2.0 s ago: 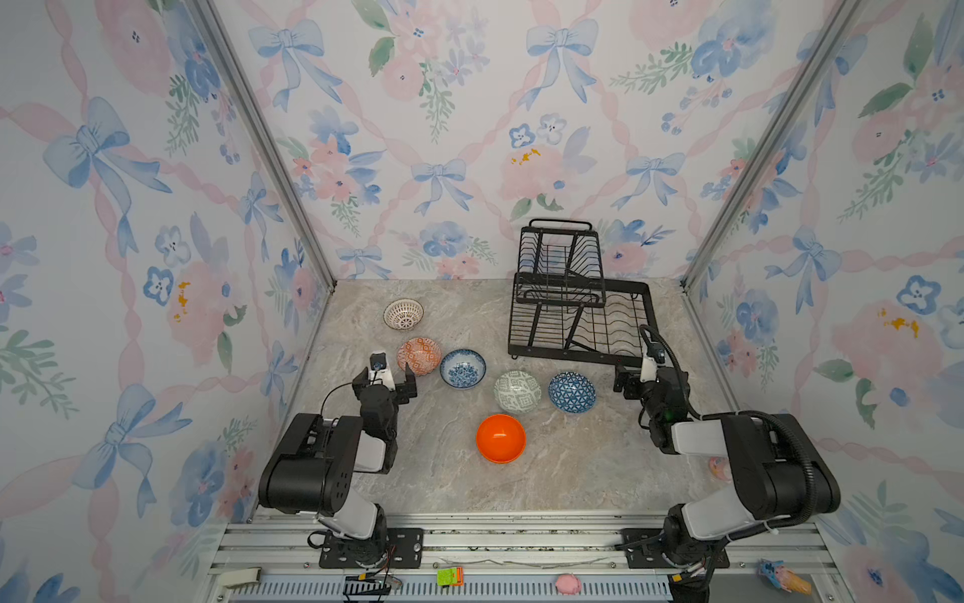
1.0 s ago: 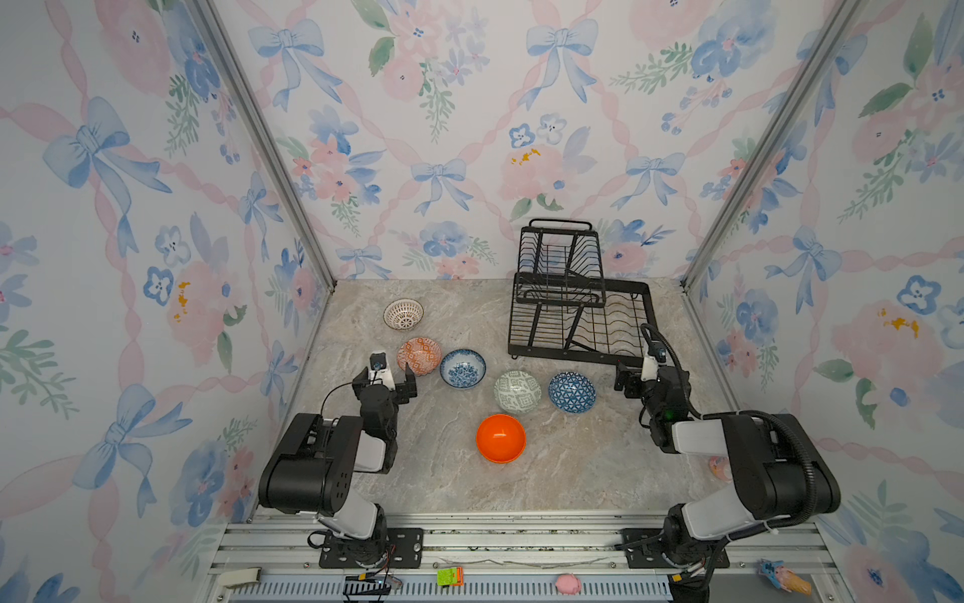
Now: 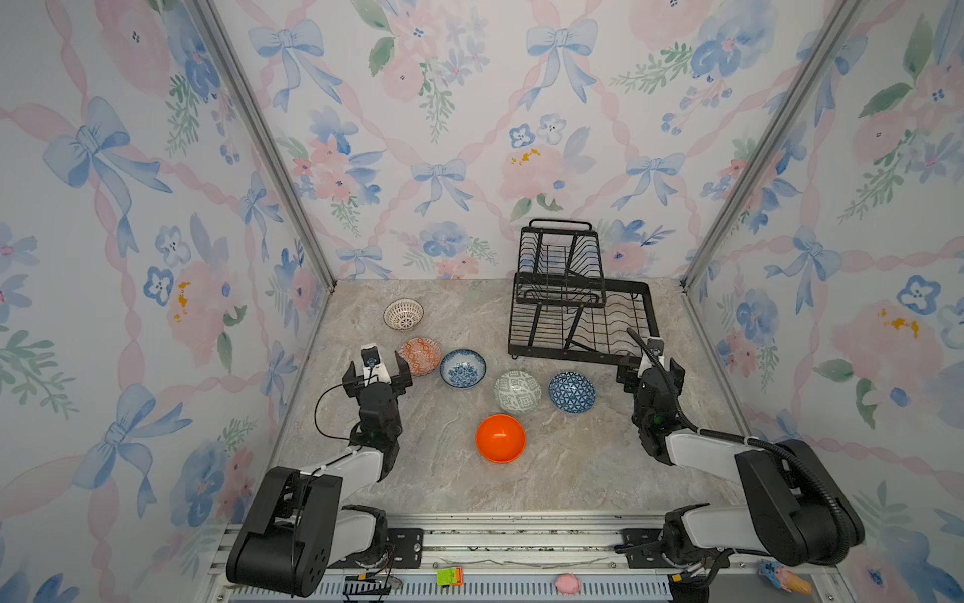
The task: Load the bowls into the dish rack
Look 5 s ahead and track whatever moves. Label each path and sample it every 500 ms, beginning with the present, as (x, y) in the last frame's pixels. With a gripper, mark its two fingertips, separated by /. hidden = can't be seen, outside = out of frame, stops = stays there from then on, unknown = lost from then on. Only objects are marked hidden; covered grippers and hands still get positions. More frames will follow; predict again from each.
black wire dish rack: (575, 305) (575, 305) (575, 305) (575, 305) (575, 305) (575, 305) (562, 301) (535, 298) (529, 298) (519, 304) (516, 306)
robot's left gripper: (356, 362)/(396, 354) (354, 364)/(396, 350) (410, 350)/(449, 345) (456, 344)/(494, 347) (470, 342)/(507, 347) (469, 344)/(506, 349) (460, 346)/(498, 351) (449, 356)/(487, 360) (443, 359)/(481, 361) (441, 362)/(479, 363) (437, 372)/(475, 372)
robot's right gripper: (628, 355)/(668, 359) (646, 354)/(686, 366) (647, 350)/(683, 368) (653, 342)/(682, 361) (644, 335)/(667, 344) (646, 338)/(658, 340) (640, 337)/(643, 337) (612, 336)/(615, 336) (607, 334)/(609, 334) (595, 336)/(597, 335) (597, 337)/(599, 336)

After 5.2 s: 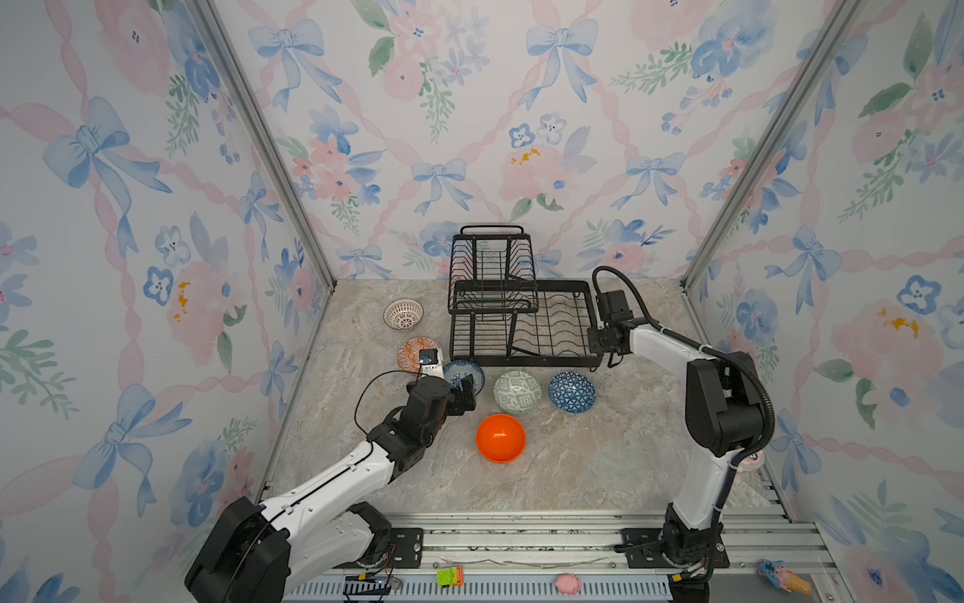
blue and white floral bowl: (462, 380) (462, 380) (462, 380) (462, 380) (462, 380) (461, 385) (460, 390) (445, 375) (429, 340) (446, 283) (485, 259)
robot's left gripper: (433, 379)/(471, 377) (418, 388)/(456, 382) (417, 394)/(453, 385) (419, 398)/(451, 389) (424, 397)/(451, 389) (437, 393)/(449, 389) (442, 391)/(444, 390) (428, 385)/(429, 384) (402, 350)/(403, 349) (426, 284)/(427, 283) (459, 260)/(460, 260)
robot's right gripper: (598, 341)/(606, 340) (607, 336)/(645, 338) (615, 334)/(654, 341) (584, 351)/(622, 350) (578, 361)/(617, 356) (577, 361)/(615, 357) (576, 363)/(614, 358) (575, 360)/(614, 357) (547, 327)/(587, 326) (523, 272)/(555, 287) (506, 232)/(523, 261)

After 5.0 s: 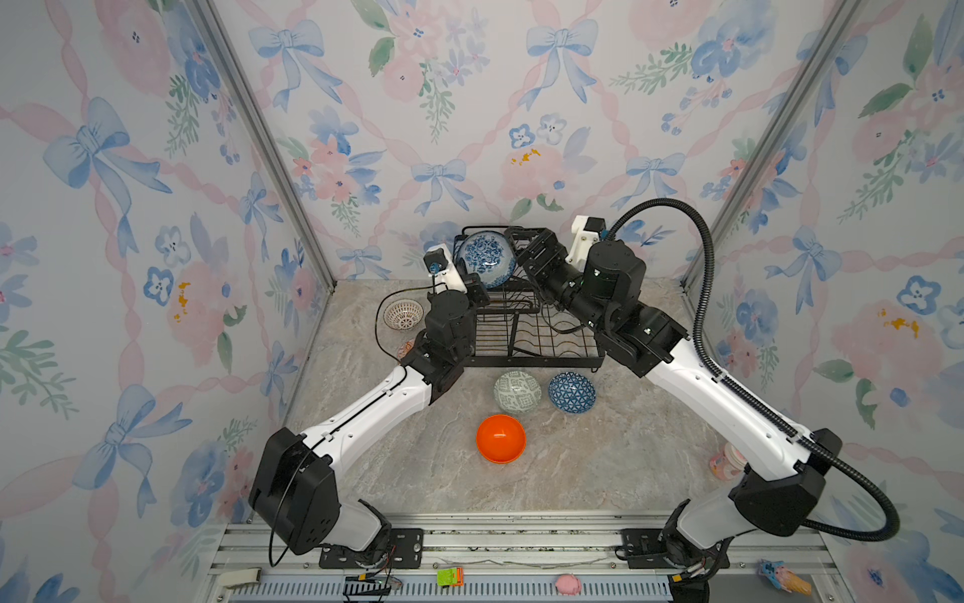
blue and white floral bowl: (485, 259) (500, 259) (501, 267) (500, 268) (503, 268) (530, 262) (574, 268) (596, 292) (578, 311) (557, 309) (540, 304)
robot's left gripper: (459, 261)/(461, 260) (474, 259)/(476, 259) (476, 270)/(478, 270) (477, 272)/(479, 272) (478, 276)/(480, 276) (460, 277)/(492, 273) (452, 283)/(501, 281) (471, 300)/(517, 305) (478, 322)/(521, 330) stops
robot's right gripper: (506, 231)/(523, 260) (508, 225)/(513, 254) (508, 228)/(510, 251) (503, 235)/(503, 243) (501, 241)/(501, 245) (519, 242)/(520, 244) (591, 242)/(591, 244) (602, 281)/(603, 282) (576, 296)/(577, 297) (554, 297)/(555, 298) (532, 285)/(532, 286)

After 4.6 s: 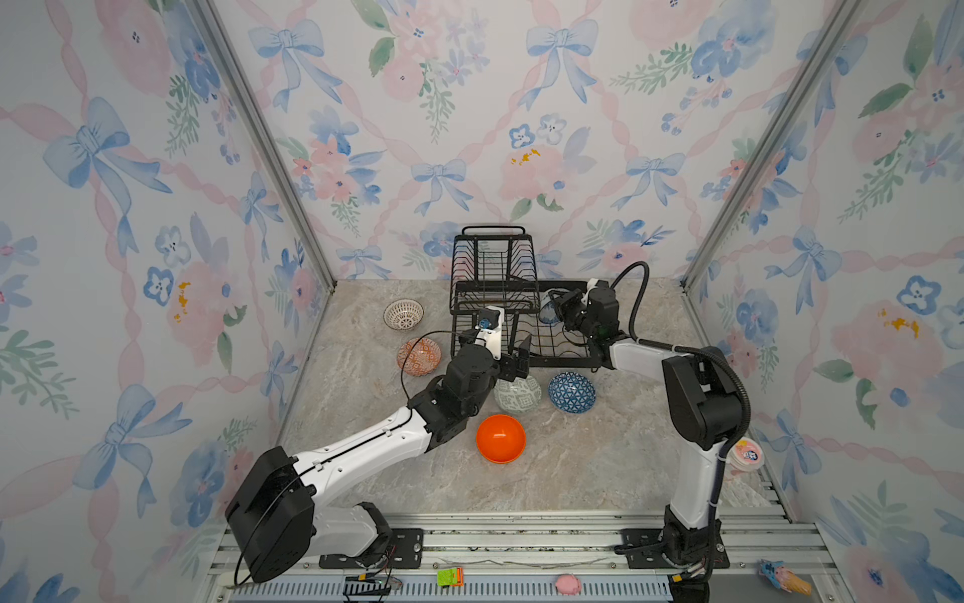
blue and white floral bowl: (553, 308) (537, 303) (524, 298) stops
robot's left gripper: (488, 326)/(529, 337) (479, 323)/(520, 331) (476, 323)/(517, 331) (475, 324)/(515, 332) (473, 324)/(514, 331) (473, 324)/(513, 332) (473, 325)/(513, 333) (473, 325)/(513, 333) (474, 326)/(514, 333) (469, 330)/(509, 337) (437, 340)/(476, 337)
robot's right gripper: (549, 292)/(550, 293) (529, 284)/(530, 285) (519, 280)/(519, 282) (514, 277)/(515, 278) (514, 278)/(515, 279) (520, 283)/(520, 284) (520, 284)/(521, 286) (519, 285)/(519, 288) (524, 282)/(524, 288) (531, 286)/(531, 293) (554, 286)/(554, 296)

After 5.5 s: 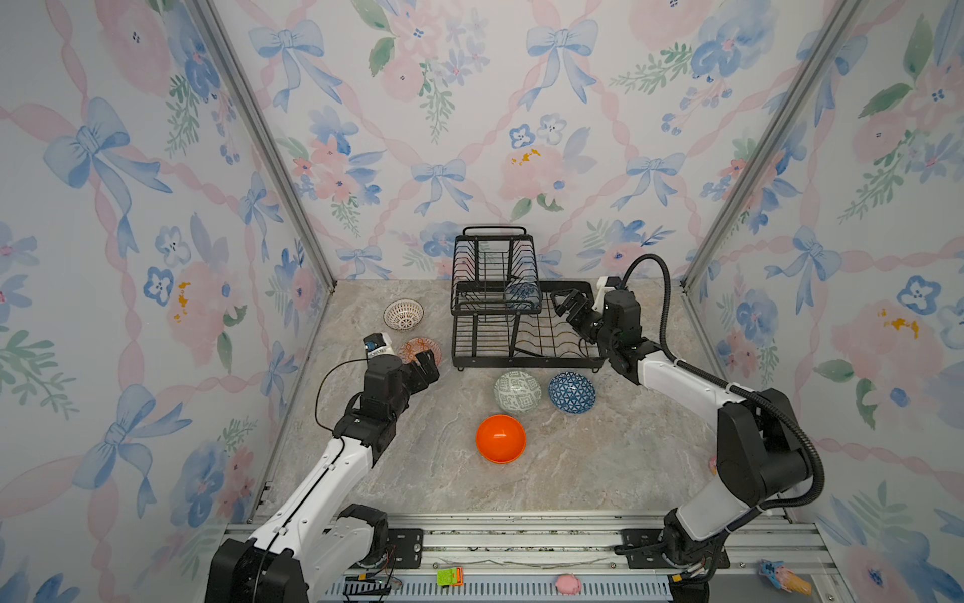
red patterned bowl: (419, 356) (419, 356) (419, 356) (419, 356) (419, 356) (417, 359) (416, 355) (413, 343) (408, 316) (431, 285) (482, 270)
robot's left gripper: (398, 368)/(431, 353) (392, 385)/(420, 363) (397, 378)/(417, 361) (399, 369)/(411, 360) (399, 371)/(407, 366) (402, 369)/(403, 368) (401, 369)/(402, 368) (394, 351)/(395, 350) (389, 330)/(390, 330) (411, 281)/(412, 280) (464, 271)/(465, 271)
robot's right gripper: (552, 294)/(570, 312) (544, 327)/(577, 330) (560, 352)/(597, 349) (563, 351)/(600, 348) (563, 350)/(600, 348) (564, 349)/(601, 348) (571, 347)/(607, 349) (587, 343)/(624, 350) (600, 317)/(639, 326) (589, 281)/(622, 295) (550, 240)/(569, 263)

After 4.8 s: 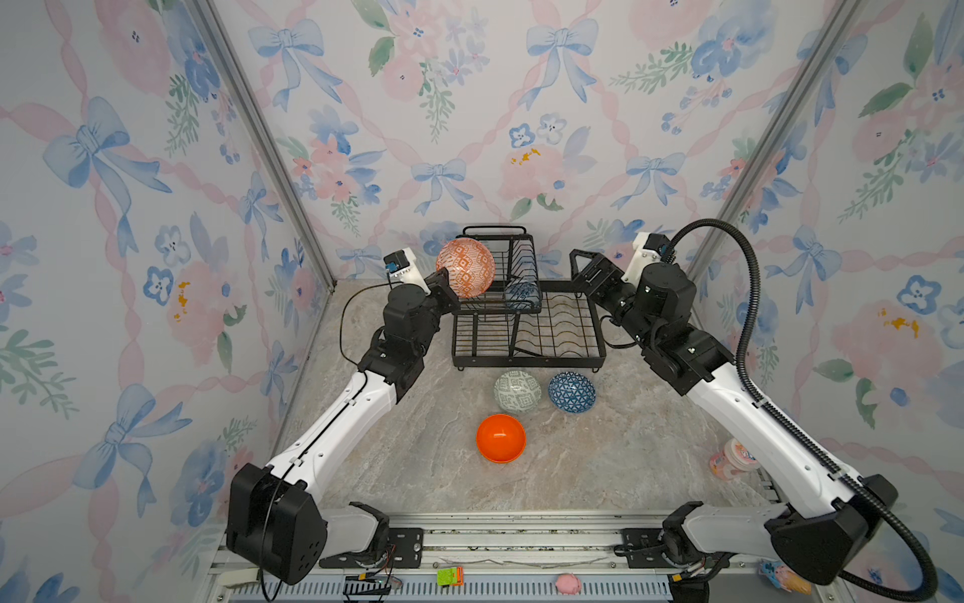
red patterned bowl: (464, 268) (503, 271) (517, 271) (518, 268) (518, 270) (519, 266) (521, 264) (528, 265) (555, 268) (583, 281) (590, 292)
robot's left gripper: (443, 271)/(445, 271) (479, 272)/(480, 272) (493, 270)/(494, 270) (496, 270)/(497, 270) (496, 270)/(498, 270) (500, 273)/(501, 273) (502, 275)/(507, 274) (498, 274)/(511, 274) (489, 277)/(521, 277) (486, 279)/(535, 283) (500, 288)/(545, 300)
robot's right gripper: (571, 253)/(598, 272) (534, 227)/(547, 256) (523, 226)/(526, 256) (522, 226)/(522, 252) (521, 233)/(520, 246) (523, 241)/(523, 245) (525, 243)/(525, 246) (537, 245)/(537, 247) (562, 248)/(561, 250) (588, 261)/(588, 263) (596, 278)/(597, 280)

